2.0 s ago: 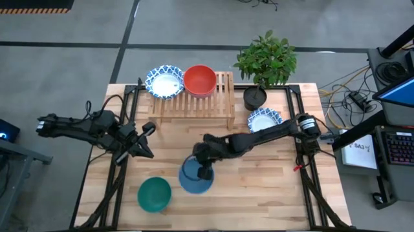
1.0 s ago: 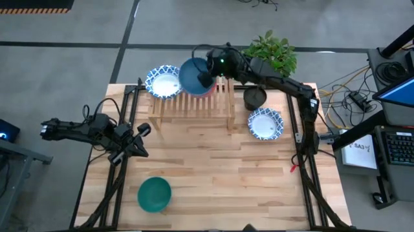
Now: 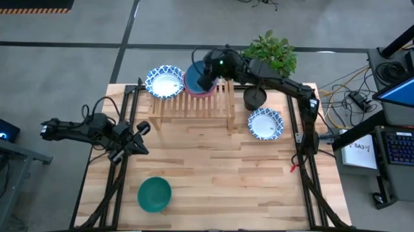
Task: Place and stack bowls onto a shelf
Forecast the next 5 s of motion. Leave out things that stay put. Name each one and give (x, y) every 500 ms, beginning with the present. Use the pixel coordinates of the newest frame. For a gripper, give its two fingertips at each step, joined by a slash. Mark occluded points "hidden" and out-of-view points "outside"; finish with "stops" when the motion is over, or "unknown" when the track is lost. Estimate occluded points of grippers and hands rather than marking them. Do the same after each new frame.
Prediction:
robot's left gripper: (149, 153)/(149, 153) (149, 153)/(149, 153) (150, 151)/(150, 151) (153, 149)/(153, 149) (155, 149)/(155, 149) (164, 137)/(164, 137) (184, 122)/(184, 122) (188, 85)/(188, 85) (193, 79)/(193, 79) (188, 83)/(188, 83) (172, 121)/(172, 121)
robot's right gripper: (202, 67)/(205, 63) (196, 81)/(196, 80) (213, 81)/(213, 81) (212, 80)/(212, 80) (211, 79)/(211, 79) (208, 97)/(208, 97) (212, 128)/(212, 128) (213, 135)/(213, 135) (213, 135)/(213, 135) (213, 135)/(213, 135) (221, 129)/(221, 129)

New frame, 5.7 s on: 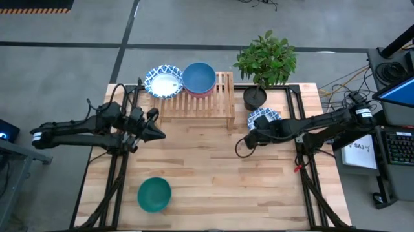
blue and white patterned bowl: (265, 124) (266, 124) (260, 127) (231, 137) (198, 142) (193, 144) (194, 143) (193, 147) (185, 134) (168, 97) (162, 81)
robot's left gripper: (165, 136)/(165, 136) (166, 136)/(166, 136) (166, 136)/(166, 136) (157, 135)/(157, 135) (150, 132)/(149, 133) (167, 136)/(162, 144) (181, 138)/(177, 145) (179, 141)/(179, 141) (173, 127)/(173, 127) (152, 88)/(152, 88) (154, 73)/(154, 73)
robot's right gripper: (254, 133)/(255, 133) (253, 135)/(258, 131) (254, 137)/(255, 136) (229, 156)/(229, 156) (204, 160)/(204, 160) (202, 160)/(202, 160) (201, 157)/(201, 157) (201, 157)/(201, 156) (209, 145)/(210, 136) (214, 154)/(214, 145) (213, 161)/(214, 153)

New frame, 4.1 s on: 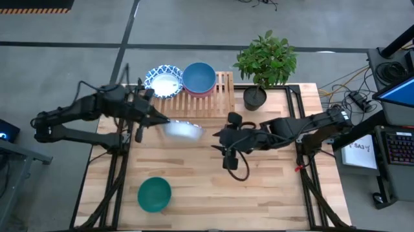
blue and white patterned bowl: (183, 130) (164, 88) (163, 81) (165, 82) (165, 82) stops
robot's left gripper: (170, 122)/(170, 122) (150, 78)/(150, 78) (155, 74)/(155, 74) (164, 78)/(165, 79) (165, 79)/(168, 86) (169, 91)/(171, 100) (166, 91)/(167, 91) (167, 93)/(167, 93) (165, 91)/(165, 91) (168, 93)/(168, 93) (164, 131)/(164, 131)
robot's right gripper: (211, 145)/(212, 136) (214, 157)/(215, 148) (214, 161)/(215, 153) (213, 162)/(214, 154) (213, 162)/(214, 154) (211, 162)/(212, 154) (208, 164)/(209, 155) (209, 165)/(210, 156) (208, 165)/(209, 157) (208, 166)/(209, 158) (195, 164)/(197, 156)

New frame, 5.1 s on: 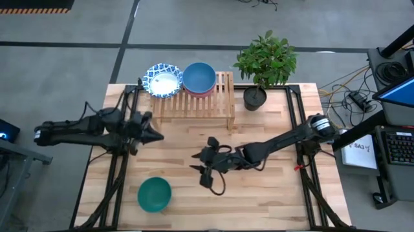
green bowl: (155, 195) (155, 195) (155, 195) (157, 193) (161, 191) (166, 174) (179, 113) (192, 73) stops
robot's left gripper: (164, 136)/(164, 136) (153, 150)/(153, 150) (134, 166)/(134, 166) stops
robot's right gripper: (191, 165)/(192, 157) (169, 178)/(170, 170) (160, 180)/(163, 173) (164, 179)/(166, 173) (165, 182)/(166, 178) (170, 166)/(170, 166) (191, 91)/(191, 91) (206, 57)/(206, 57) (205, 59)/(205, 59) (206, 61)/(206, 61) (204, 63)/(205, 62)

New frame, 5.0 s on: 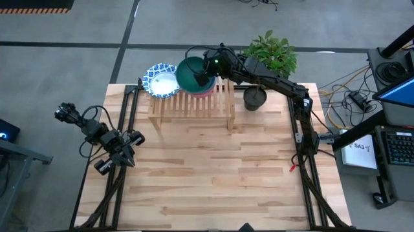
robot's left gripper: (133, 166)/(133, 166) (133, 166)/(133, 166) (133, 166)/(133, 166) (133, 166)/(133, 166) (133, 166)/(133, 166) (133, 166)/(133, 166) (149, 157)/(149, 157) (166, 138)/(166, 138) (167, 136)/(167, 136) (163, 144)/(163, 144) (158, 146)/(158, 146)
robot's right gripper: (204, 63)/(205, 62) (204, 59)/(209, 56) (200, 66)/(204, 63) (201, 82)/(201, 82) (204, 76)/(204, 76) (206, 77)/(206, 77) (215, 118)/(215, 118) (230, 128)/(230, 128) (240, 128)/(240, 128) (252, 129)/(252, 129) (254, 131)/(254, 131)

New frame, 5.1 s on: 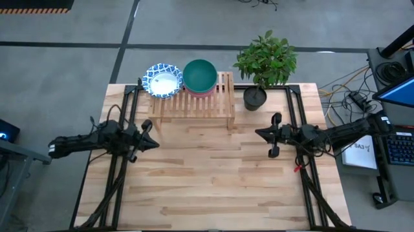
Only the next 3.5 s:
robot's left gripper: (159, 146)/(159, 146) (164, 141)/(164, 141) stops
robot's right gripper: (255, 130)/(255, 130) (260, 131)/(260, 131) (268, 133)/(268, 133) (261, 142)/(261, 142) stops

